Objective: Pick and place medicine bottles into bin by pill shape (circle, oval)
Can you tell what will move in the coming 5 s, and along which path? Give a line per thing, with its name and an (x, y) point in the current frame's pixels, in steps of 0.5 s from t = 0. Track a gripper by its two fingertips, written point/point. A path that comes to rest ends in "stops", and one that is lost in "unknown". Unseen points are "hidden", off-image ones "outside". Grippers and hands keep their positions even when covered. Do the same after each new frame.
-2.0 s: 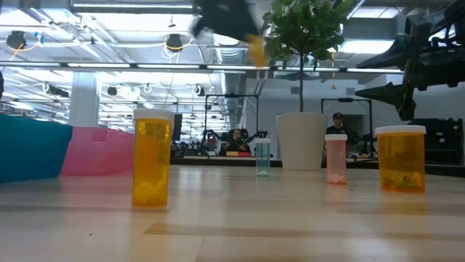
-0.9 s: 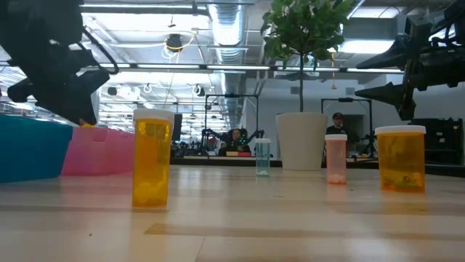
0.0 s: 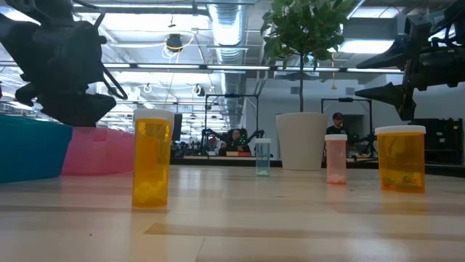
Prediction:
robot's left gripper: (85, 131)/(94, 134) (85, 133)/(94, 135) (77, 140)/(86, 142) (77, 139)/(88, 142) (70, 140)/(91, 146) (74, 137)/(96, 143) (70, 131)/(92, 137) (76, 124)/(97, 124) (102, 109)/(120, 101) (173, 44)/(180, 17) (257, 10)/outside

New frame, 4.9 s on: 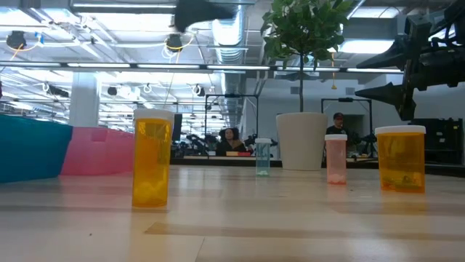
wide orange pill bottle: (401, 159) (401, 159) (401, 159) (401, 159) (401, 159) (401, 159) (402, 159) (411, 156) (428, 60) (336, 19) (215, 7)
robot's left gripper: (236, 15)/outside (335, 9)/outside (398, 51)/(427, 22) (415, 106)/(451, 99) (399, 125)/(431, 124) (396, 131)/(422, 130) (395, 133)/(412, 134) (401, 131)/(419, 129) (426, 44)/(450, 25) (333, 1)/outside outside

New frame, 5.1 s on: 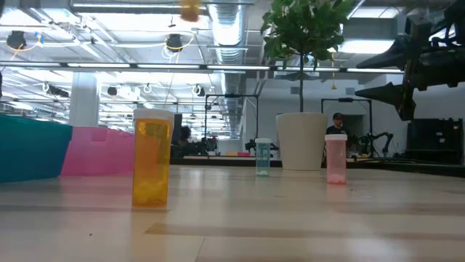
wide orange pill bottle: (190, 6) (139, 76) (109, 128) (110, 141) hidden hidden hidden hidden hidden hidden hidden
robot's left gripper: outside (109, 70)/(126, 67) (98, 121)/(116, 120) (106, 132)/(122, 135) (104, 136)/(123, 140) (112, 129)/(134, 134) (114, 112)/(135, 119) (185, 67)/(205, 59) (256, 87)/(276, 76) (261, 126)/(281, 122) (256, 141)/(274, 140)

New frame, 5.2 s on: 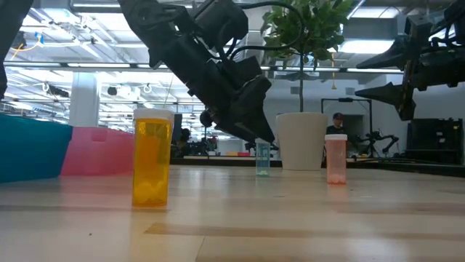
light blue pill bottle: (263, 157) (259, 157) (232, 117) (205, 76) (84, 38) (35, 61) (27, 102) hidden hidden hidden hidden
robot's left gripper: (258, 142)/(272, 141) (258, 144)/(266, 144) (260, 138)/(267, 136) (211, 67)/(217, 61) (94, 29)/(97, 19) (33, 46)/(35, 40) (22, 89)/(30, 87) (29, 119)/(36, 119) (25, 133)/(33, 133) (23, 134)/(31, 135) (12, 130)/(27, 130)

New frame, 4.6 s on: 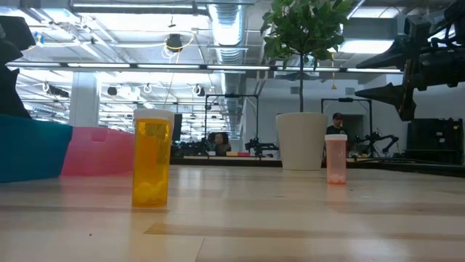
slim orange pill bottle: (152, 158) (152, 158) (152, 158) (152, 158) (152, 158) (152, 158) (152, 158) (152, 158) (155, 157) (157, 155) (152, 136)
robot's left gripper: (21, 134)/(31, 134) (13, 128)/(28, 128) (21, 99)/(37, 98) (68, 29)/(79, 16) (133, 22)/(136, 0) (167, 29)/outside (181, 59)/(118, 5) (201, 86)/(140, 59) (196, 131)/(134, 121) (186, 132)/(156, 128) (177, 122)/(156, 117)

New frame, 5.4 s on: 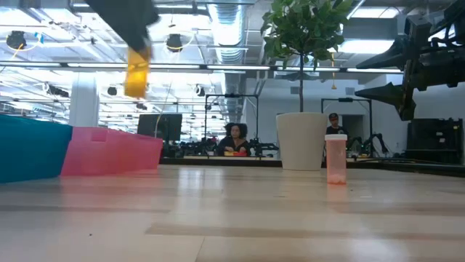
slim orange pill bottle: (137, 69) (27, 39) hidden hidden hidden hidden hidden hidden hidden hidden hidden
robot's left gripper: (151, 61)/(143, 55) (32, 21)/(29, 14) outside outside outside outside outside outside outside (162, 33)/(167, 20) (277, 54)/(283, 40)

